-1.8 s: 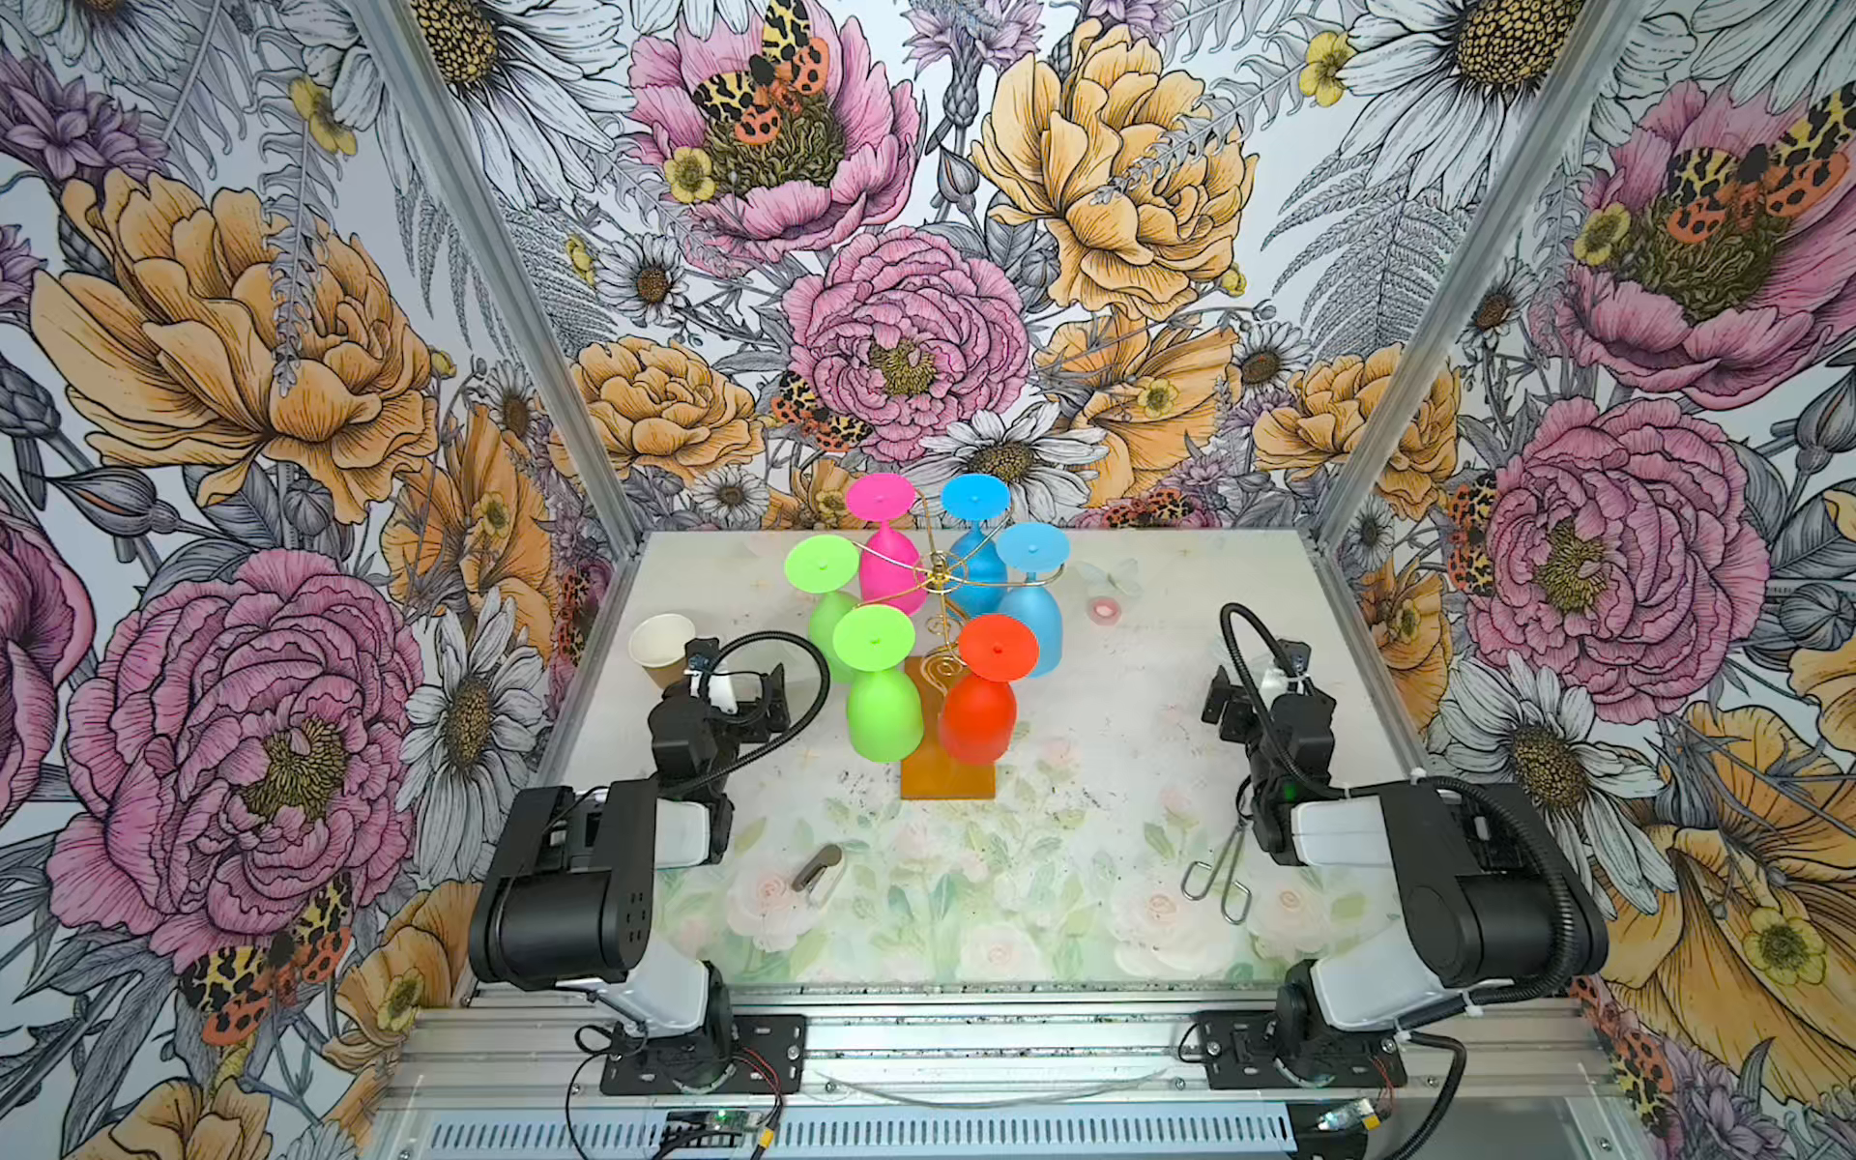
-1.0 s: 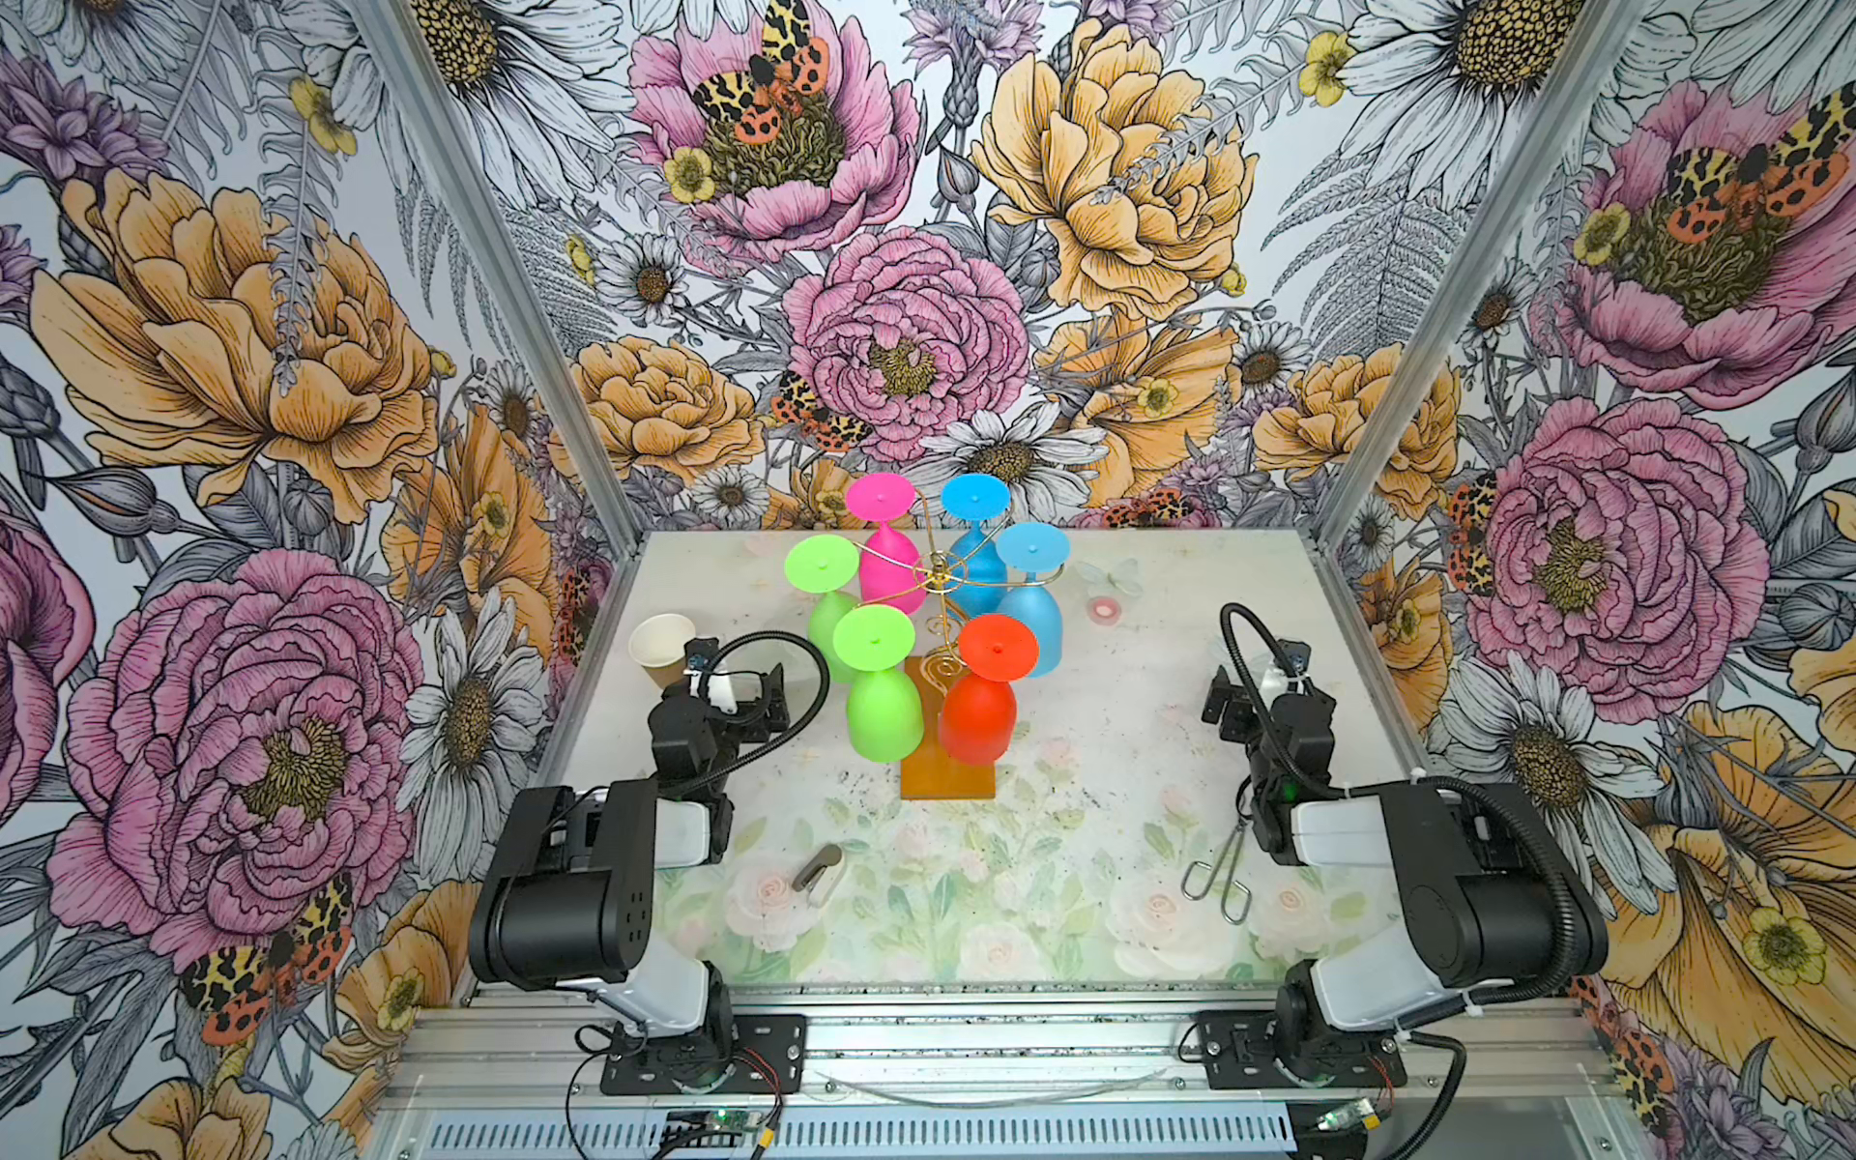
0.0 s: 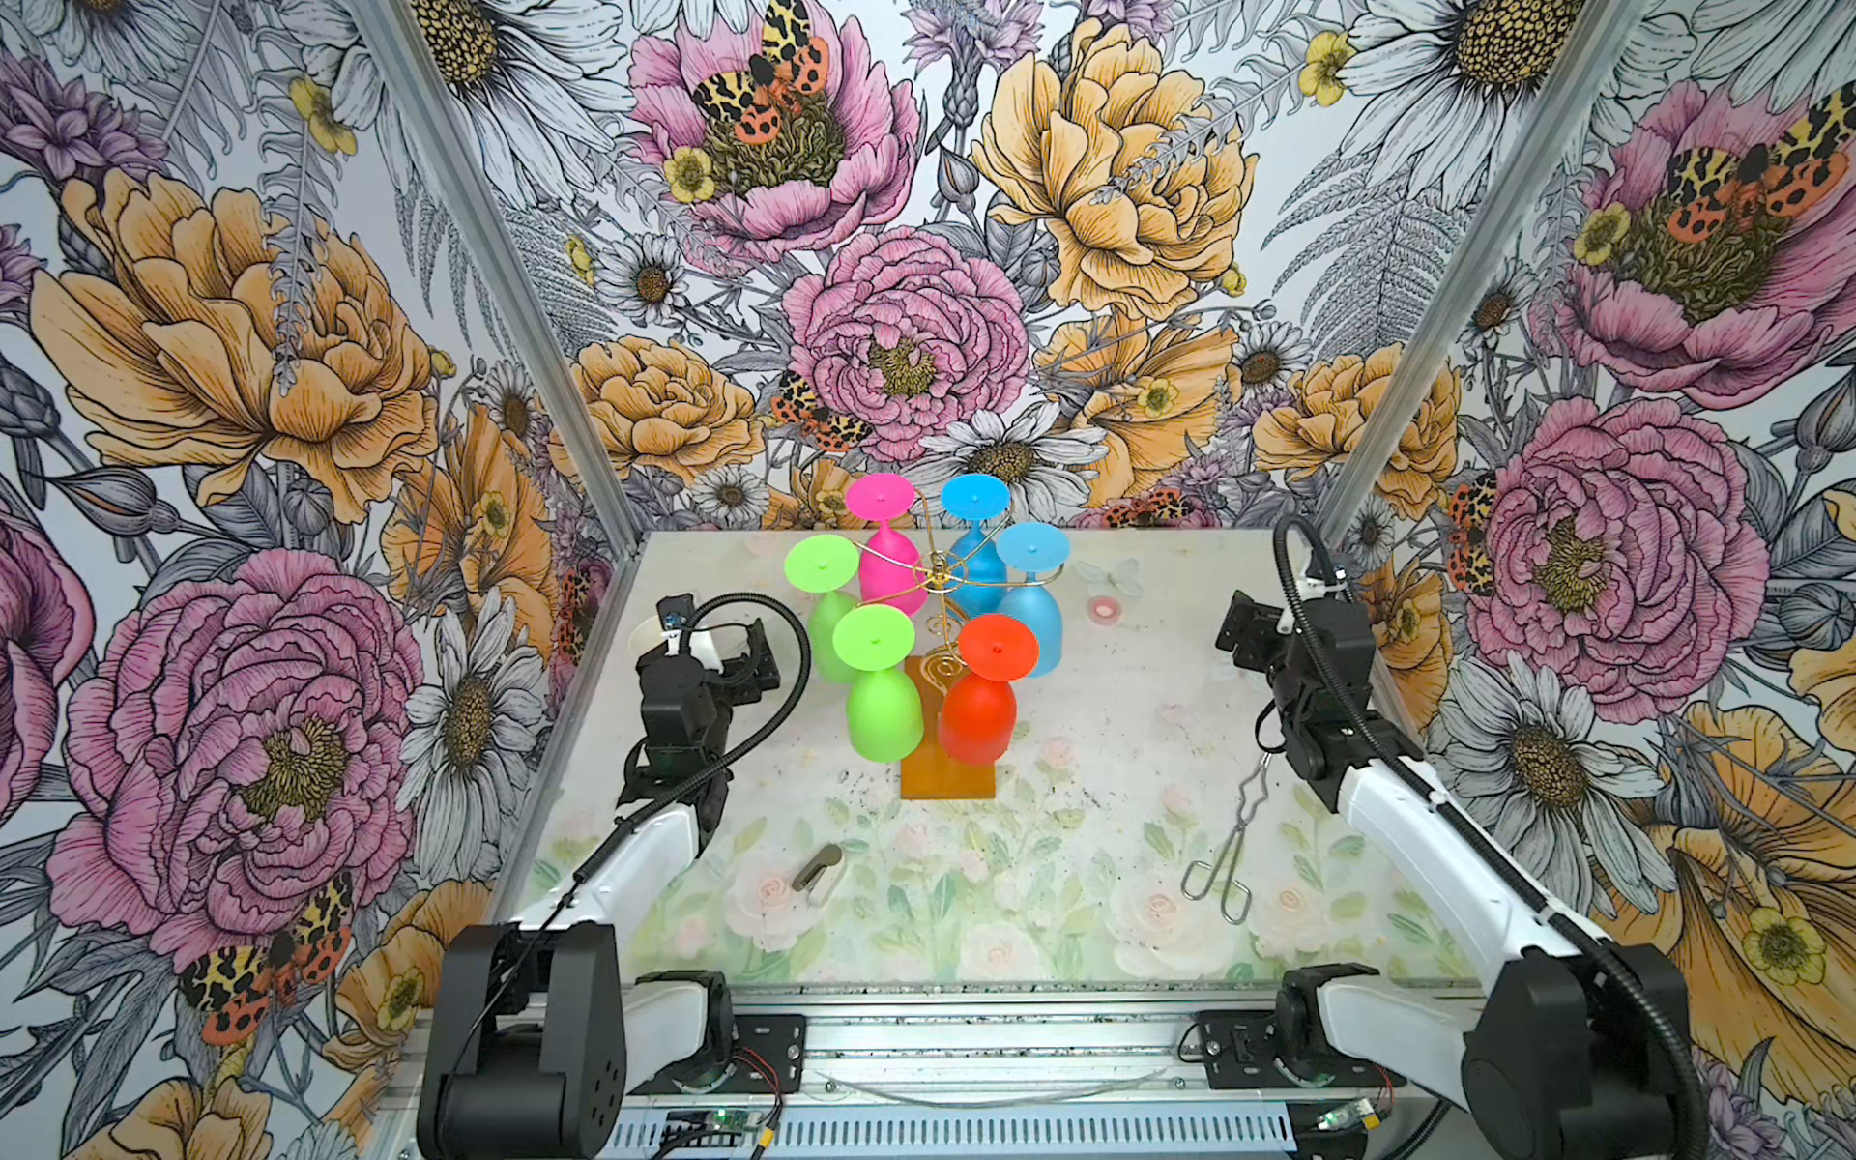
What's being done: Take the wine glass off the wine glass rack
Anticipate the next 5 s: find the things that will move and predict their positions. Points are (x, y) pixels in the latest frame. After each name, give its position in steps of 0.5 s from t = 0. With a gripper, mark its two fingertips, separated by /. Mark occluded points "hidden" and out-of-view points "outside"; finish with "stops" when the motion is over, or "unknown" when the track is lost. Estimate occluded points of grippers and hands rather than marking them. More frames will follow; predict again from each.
red wine glass: (983, 699) (983, 699) (983, 699) (984, 698) (988, 695) (993, 692) (995, 683) (987, 673) (974, 670) (965, 663) (963, 647)
robot's left gripper: (682, 637)/(759, 624) (665, 645)/(752, 629) (714, 663)/(797, 670) (733, 668)/(812, 681) stops
robot's right gripper: (1238, 596)/(1313, 613) (1163, 614)/(1209, 629) (1083, 625)/(1107, 633) (1032, 651)/(1050, 656) (1017, 646)/(1027, 651) (1014, 638)/(1019, 641) (1015, 636)/(1016, 636) (1012, 633)/(1013, 633) (1006, 625)/(1006, 626) (995, 621)/(995, 621) (997, 597)/(997, 598)

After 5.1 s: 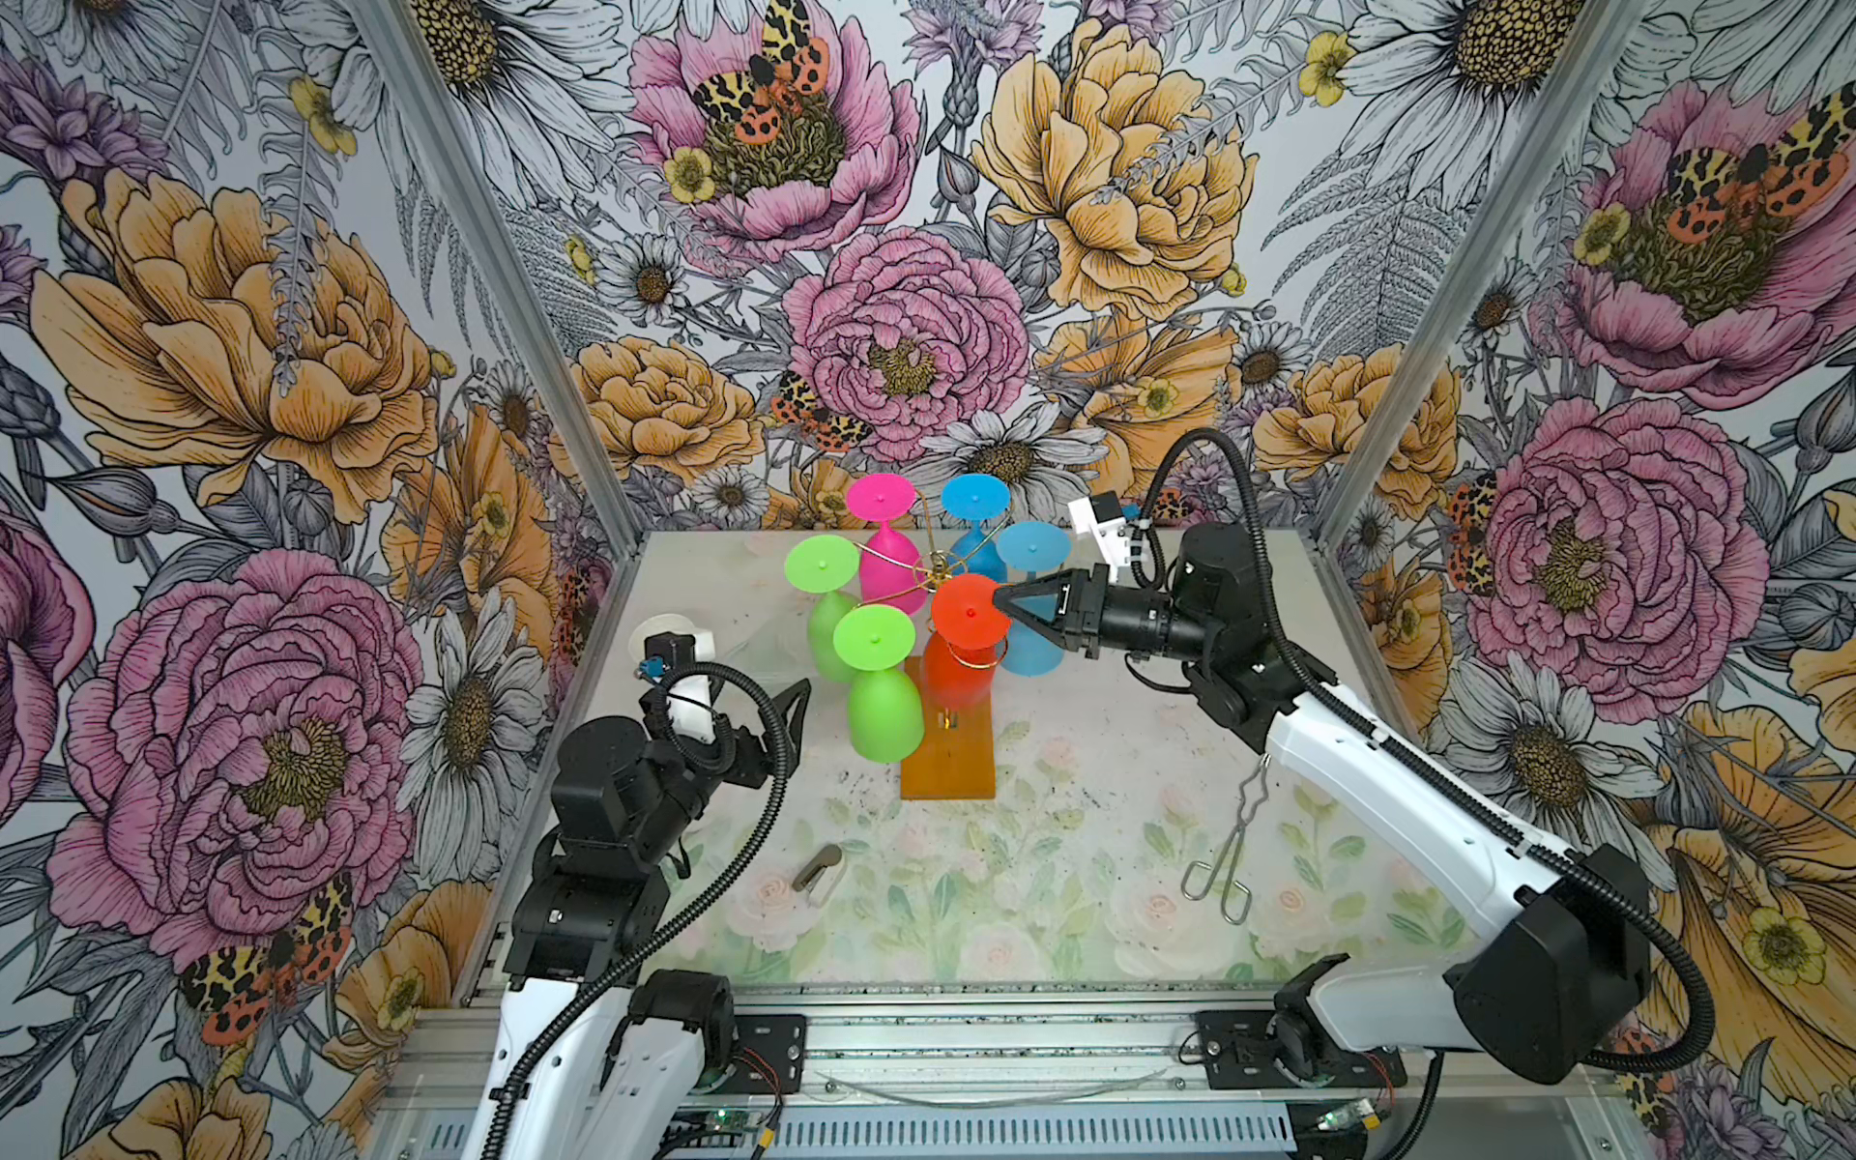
red wine glass: (963, 644) (1006, 635) (1018, 658) (1035, 745) (1021, 766) (1021, 762) (1021, 758) (1021, 755) (1023, 759) (1030, 770) (1036, 781)
robot's left gripper: (727, 672)/(807, 685) (728, 674)/(807, 687) (726, 694)/(804, 701) (797, 743)/(854, 754) (899, 789)/(936, 799) (969, 760)/(994, 767) (988, 757)/(1006, 761) (1001, 759)/(1011, 761) (1005, 759)/(1008, 760) (1006, 757)/(1007, 758) (1025, 789)/(1026, 790)
robot's right gripper: (998, 594)/(998, 595) (1036, 586)/(1037, 587) (1056, 613)/(1056, 613) (1066, 707)/(1066, 707) (1042, 739)/(1042, 738) (1040, 740)/(1040, 740) (1040, 735)/(1041, 734) (1040, 733)/(1040, 733) (1041, 733)/(1041, 732) (1039, 734)/(1043, 730) (1086, 677)/(1100, 681)

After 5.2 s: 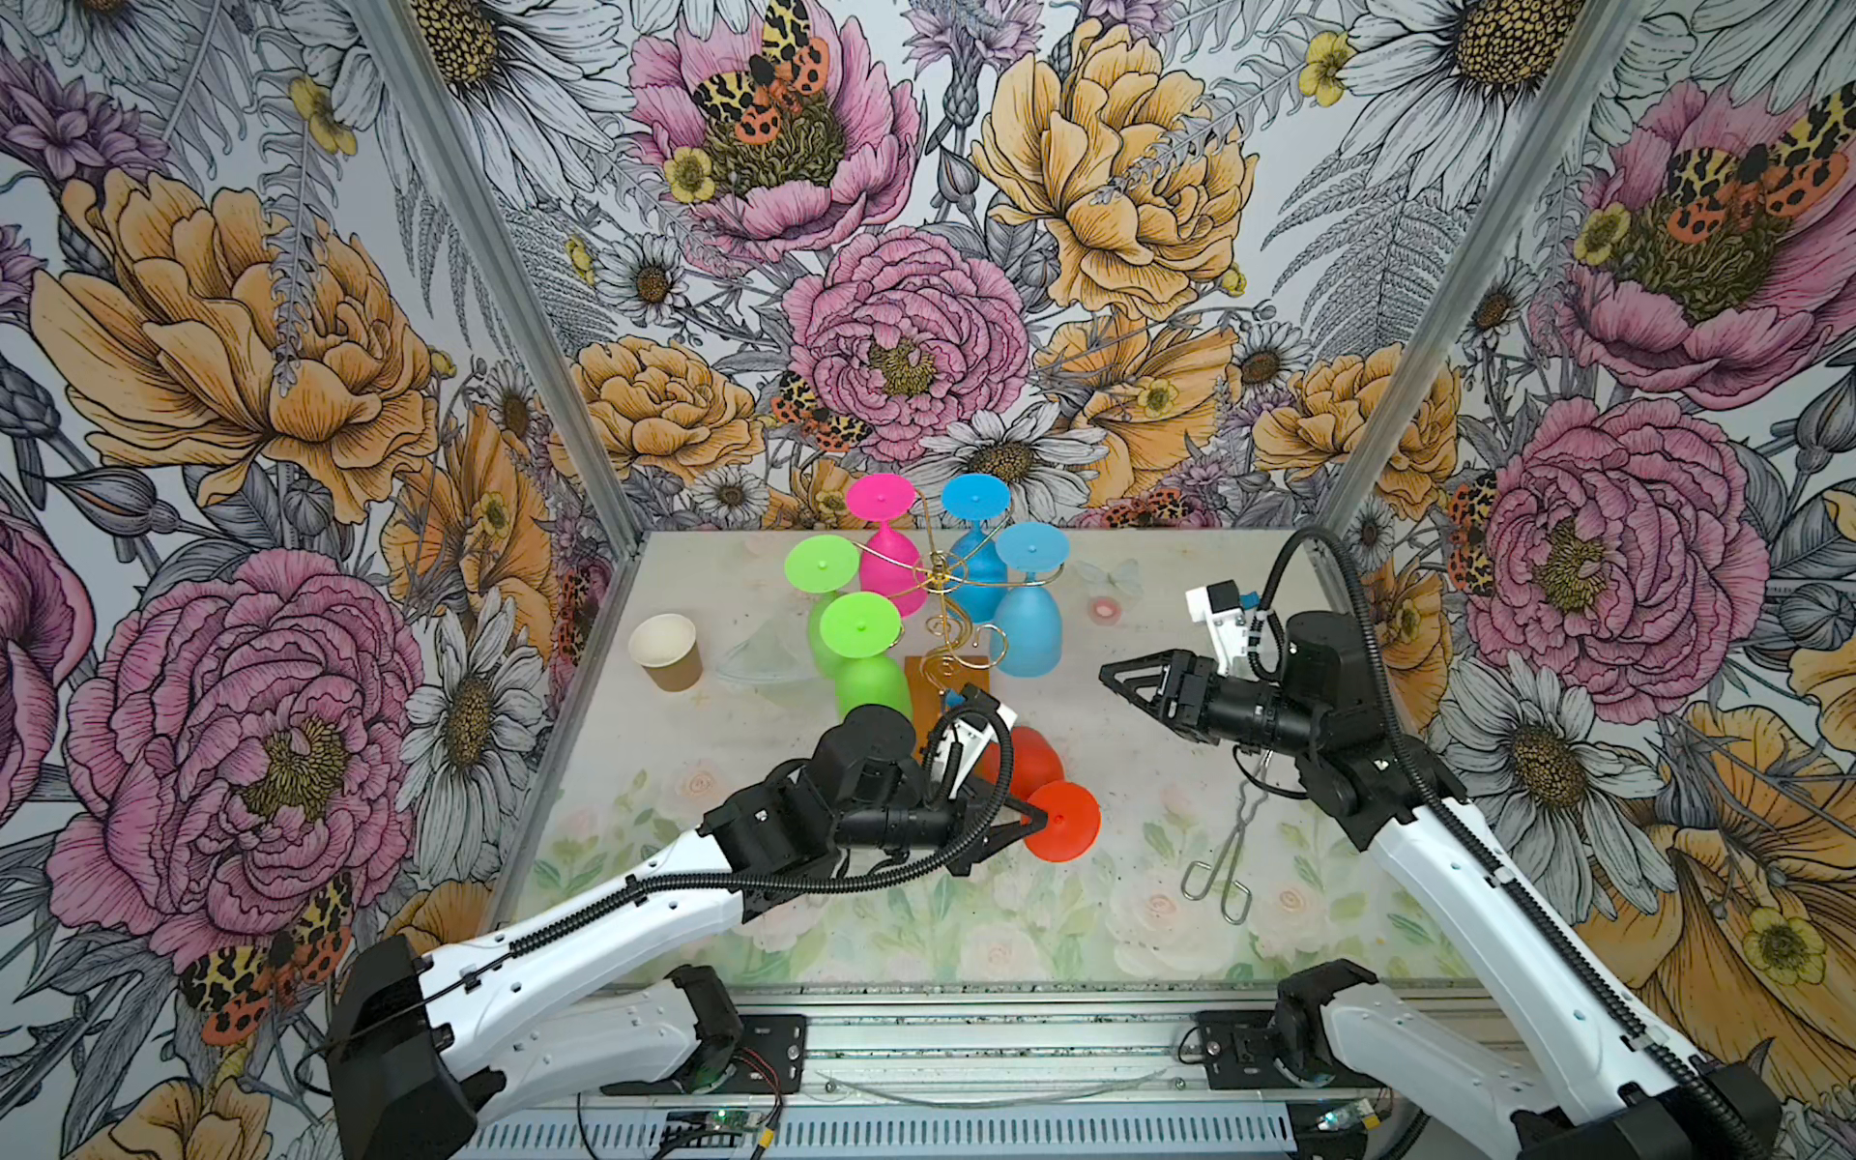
red wine glass: (1038, 786) (1055, 791) (1040, 750) (1038, 746) (1037, 745) (1036, 741) (1039, 741) (1043, 747) (1079, 738) (1130, 724) (1154, 670)
robot's left gripper: (1043, 820)/(1044, 821) (1044, 874)/(1045, 878) (1025, 842)/(1026, 846) (1011, 846)/(1010, 850) (988, 835)/(987, 837) (979, 825)/(978, 828) (979, 817)/(978, 820) (979, 813)/(973, 820) (1008, 828)/(991, 873) (973, 790)/(1021, 866) (876, 774)/(948, 822)
robot's right gripper: (1102, 672)/(1123, 687) (1103, 694)/(1129, 721) (1102, 679)/(1127, 709) (1109, 647)/(1133, 672) (1083, 683)/(1106, 699) (1082, 696)/(1095, 705) (1085, 707)/(1091, 710) (1093, 720)/(1093, 720) (1125, 708)/(1126, 708) (1183, 704)/(1184, 704) (1200, 644)/(1201, 644)

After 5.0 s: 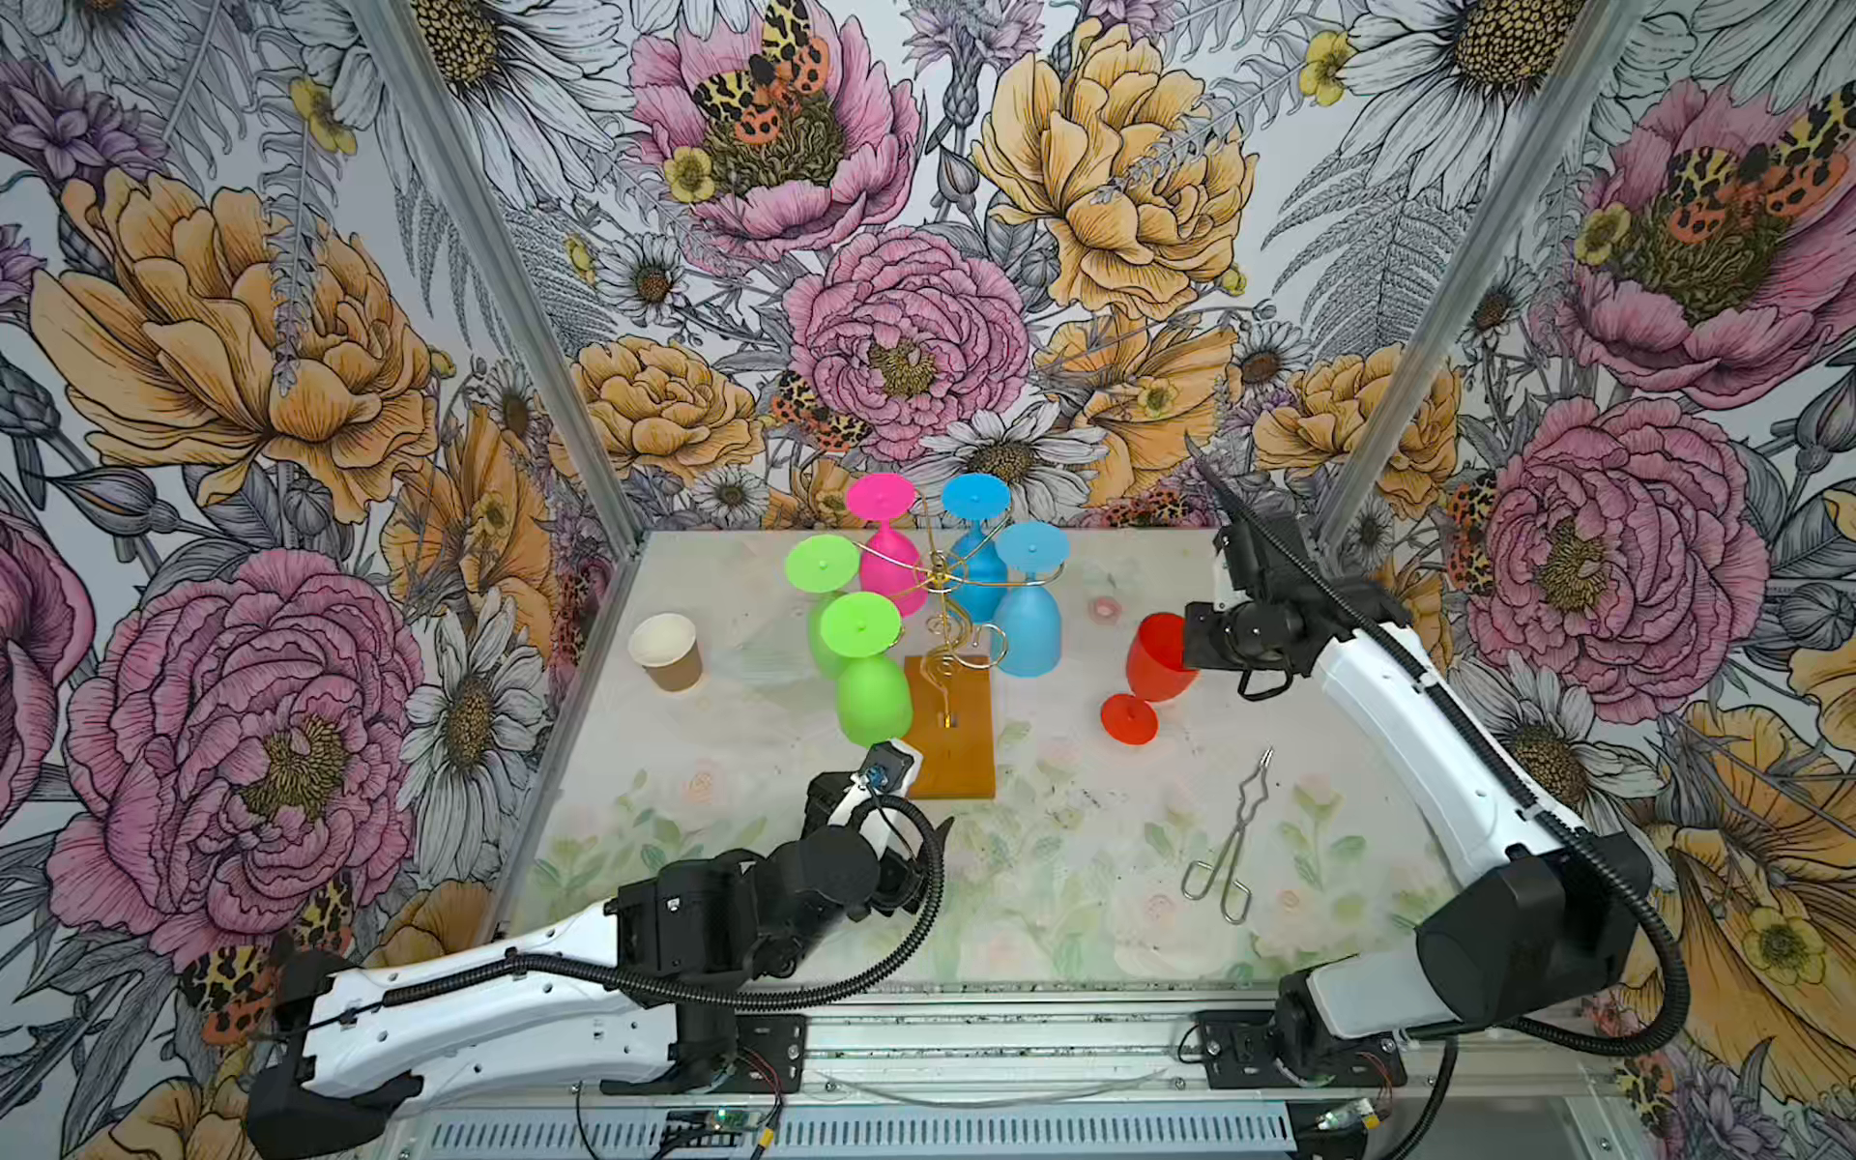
red wine glass: (1154, 670) (1116, 623) (1076, 598) (1059, 595) stops
light blue wine glass: (1030, 609) (1030, 609) (1030, 609) (1030, 609) (1030, 609) (1030, 609) (1030, 609) (1031, 606) (1029, 606) (1030, 603) (1051, 579)
robot's left gripper: (876, 774)/(948, 822) (797, 770)/(877, 792) (748, 766)/(838, 775) stops
robot's right gripper: (1200, 644)/(1201, 644) (1162, 591)/(1164, 591) (1107, 569)/(1108, 569) (1090, 572)/(1091, 572) (1082, 571)/(1097, 570) (1084, 528)/(1133, 534) (1083, 512)/(1118, 529) (1057, 528)/(1079, 544) (1039, 528)/(1058, 543) (1036, 535)/(1043, 540) (1044, 524)/(1046, 525)

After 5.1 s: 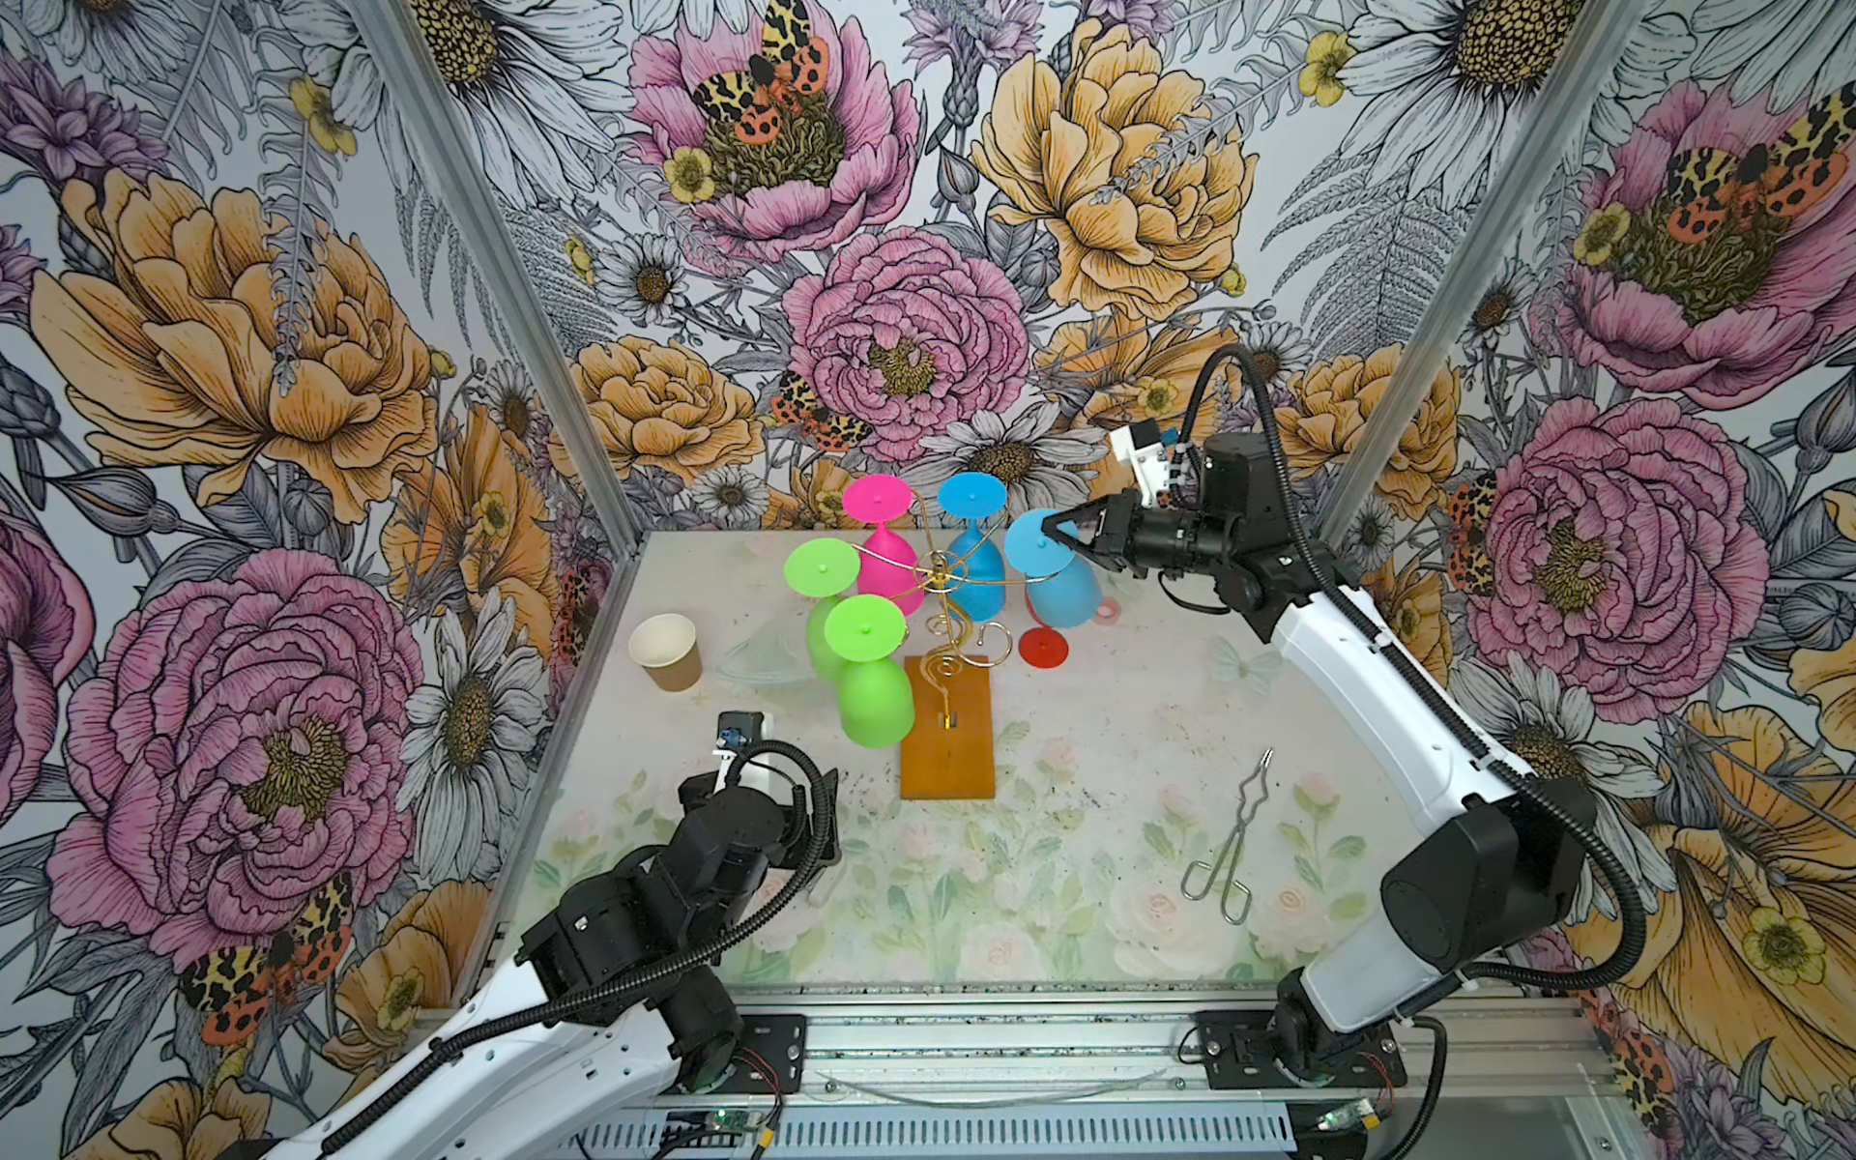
light blue wine glass: (1056, 574) (1054, 580) (1037, 584) (1021, 580) (1029, 564) (1064, 576) (1108, 631) (1083, 710) (1036, 763) (1021, 761) (1011, 745)
robot's left gripper: (746, 769)/(834, 775) (746, 769)/(834, 775) (744, 769)/(832, 775) (743, 768)/(831, 775) (743, 768)/(831, 775) (757, 773)/(843, 783) (874, 759)/(937, 779) (952, 764)/(1003, 790) (969, 767)/(1009, 789) (991, 777)/(1013, 789) (994, 773)/(998, 775)
robot's right gripper: (1048, 523)/(1049, 524) (1052, 529)/(1053, 530) (1025, 539)/(1025, 540) (1012, 530)/(1013, 531) (1023, 512)/(1024, 513) (1064, 494)/(1065, 495) (1120, 557)/(1121, 558) (1074, 705)/(1074, 705) (1028, 748)/(1029, 747) (1013, 747)/(1014, 746) (1010, 739)/(1011, 738)

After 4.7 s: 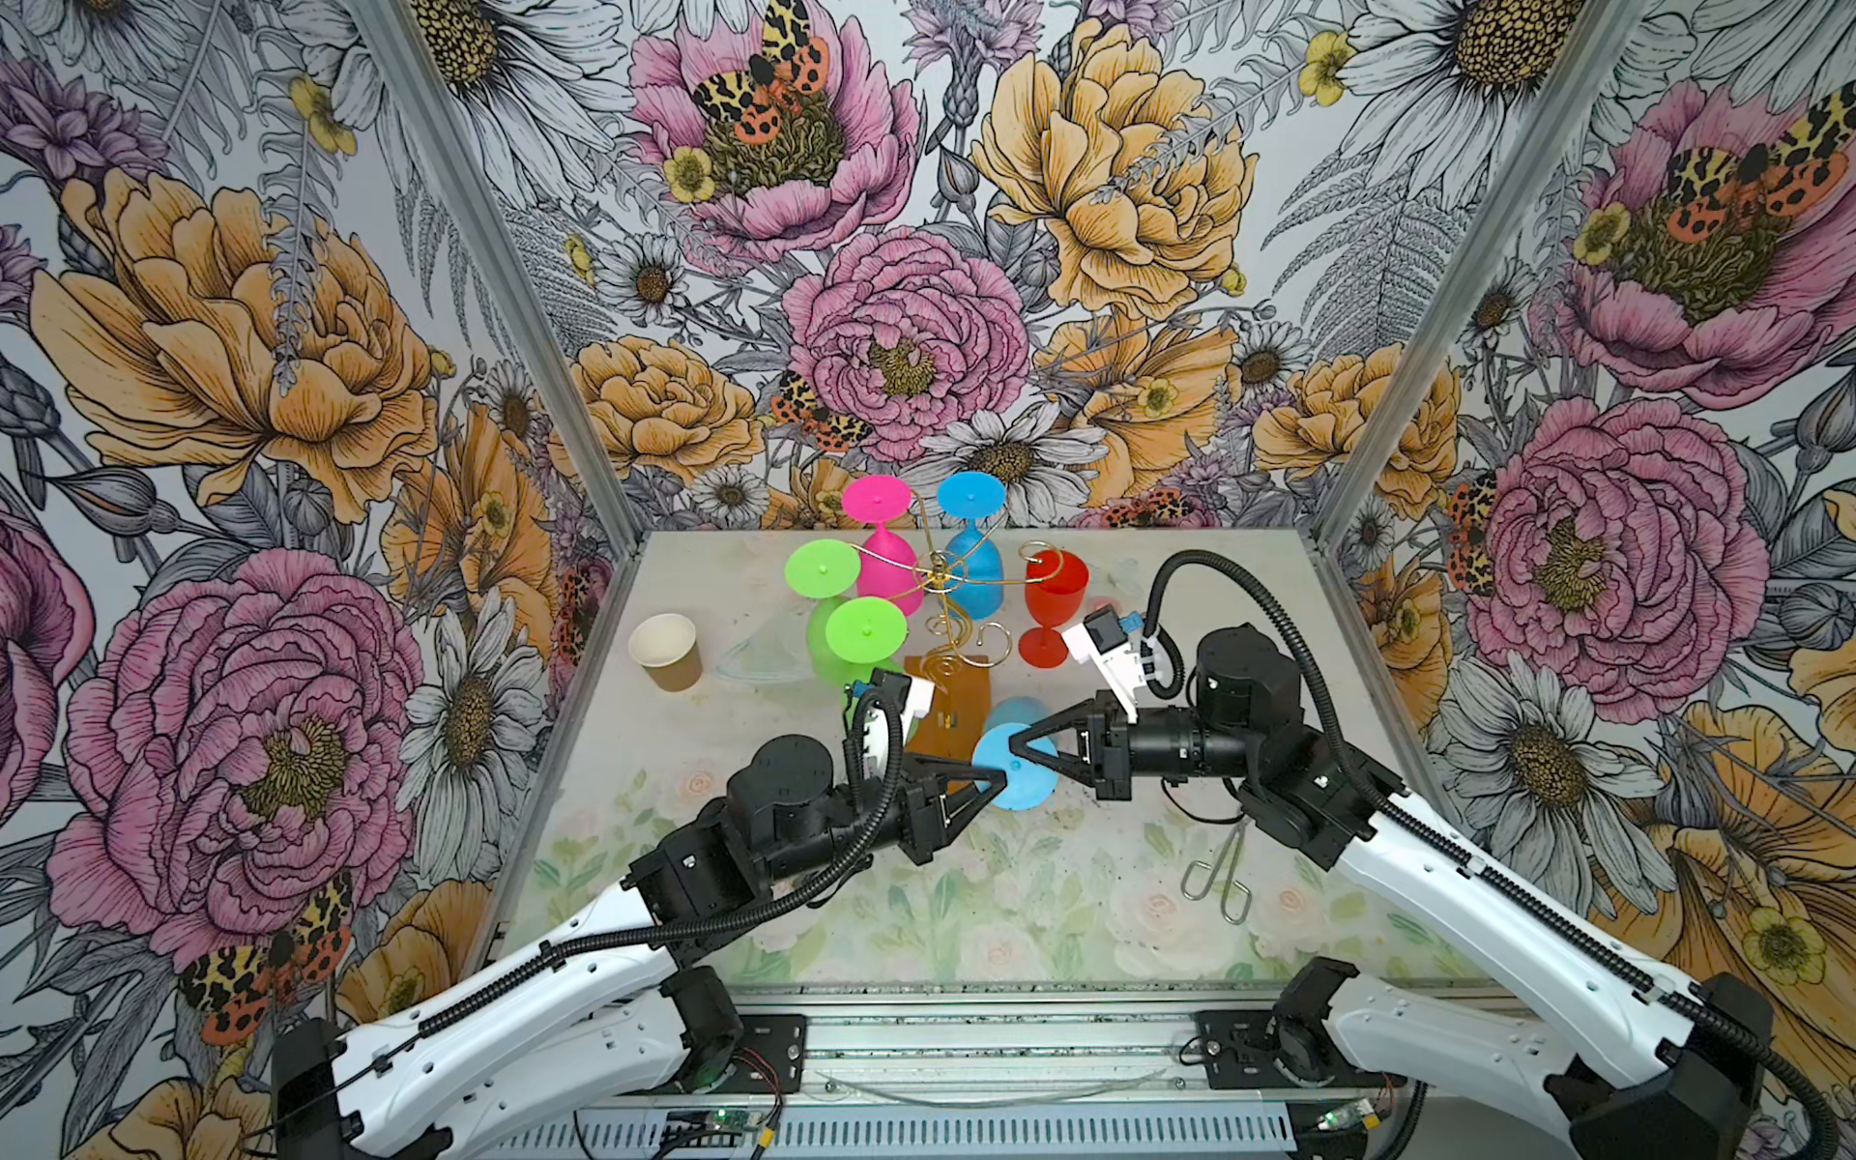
light blue wine glass: (1018, 751) (1005, 740) (1008, 739) (1019, 743) (1031, 748) (1029, 742) (1023, 737) (1012, 737) (1010, 737) (1013, 733) (1048, 714)
robot's left gripper: (994, 773)/(1005, 780) (998, 772)/(999, 773) (1004, 777)/(1005, 778) (1041, 842)/(1043, 845) (1033, 854)/(1034, 857) (1003, 840)/(1002, 844) (971, 825)/(970, 828) (954, 810)/(952, 813) (942, 802)/(941, 804) (941, 792)/(933, 802) (967, 804)/(943, 846)
robot's right gripper: (1012, 741)/(1012, 740) (1012, 739)/(1012, 738) (1028, 729)/(1036, 715) (1092, 666)/(1112, 676) (1102, 653)/(1129, 678) (1081, 640)/(1106, 660) (1063, 672)/(1084, 686) (1051, 692)/(1064, 700) (1053, 699)/(1056, 700) (1056, 701)/(1057, 702) (1101, 689)/(1101, 690)

